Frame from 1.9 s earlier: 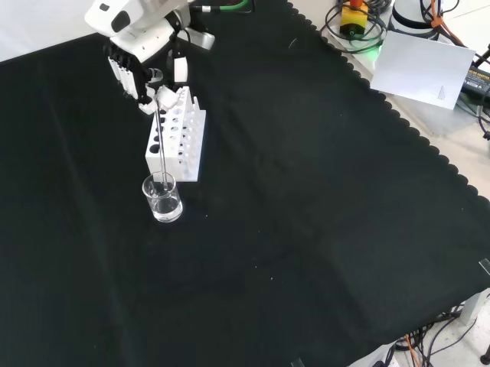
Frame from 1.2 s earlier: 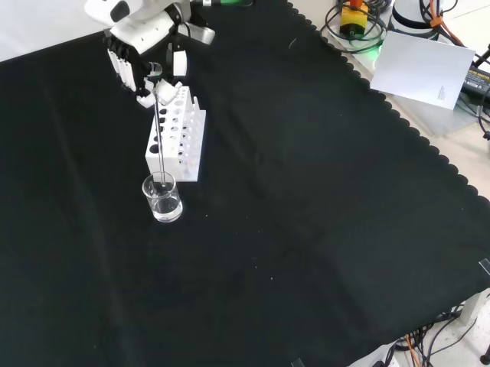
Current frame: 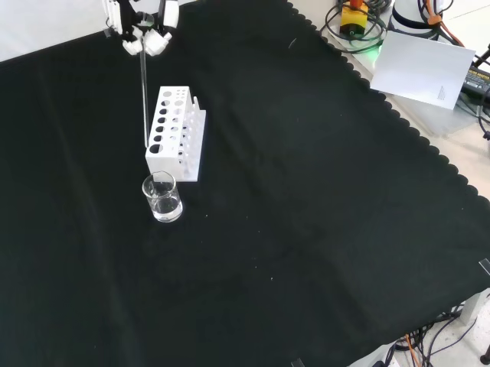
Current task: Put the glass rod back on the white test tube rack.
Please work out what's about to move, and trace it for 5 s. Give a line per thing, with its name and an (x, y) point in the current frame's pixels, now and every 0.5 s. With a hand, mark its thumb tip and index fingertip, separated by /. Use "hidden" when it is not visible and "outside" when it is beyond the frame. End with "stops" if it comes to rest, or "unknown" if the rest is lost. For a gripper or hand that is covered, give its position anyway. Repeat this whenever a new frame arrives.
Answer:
glass rod: (144, 94) (142, 82) (143, 73) (146, 75) (153, 80) (157, 84) (157, 85) (158, 87) (156, 89) (155, 91) (155, 100)
white five-fingered robot hand: (149, 47)/(138, 49) (145, 37)/(134, 38) (148, 30)/(136, 31) (151, 30)/(140, 32) (157, 36)/(146, 38) (161, 39)/(150, 42) (161, 42)/(150, 44) (162, 43)/(151, 46) (159, 47)/(149, 49) (158, 47)/(147, 50) (156, 59)/(146, 62)

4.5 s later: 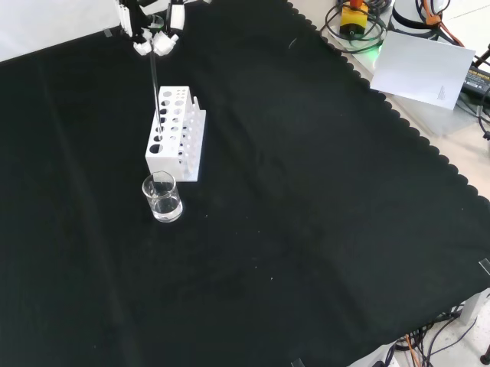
glass rod: (155, 91) (155, 100) (155, 109) (155, 115) (155, 116) (156, 116) (157, 116) (157, 115) (156, 117) stops
white five-fingered robot hand: (158, 47)/(147, 50) (156, 59)/(146, 62) (155, 70)/(145, 74) (154, 77)/(144, 82) (154, 79)/(144, 83) (155, 79)/(145, 83) (156, 78)/(146, 83) (157, 78)/(146, 83) (156, 80)/(145, 84) (157, 82)/(142, 89) (159, 81)/(132, 92)

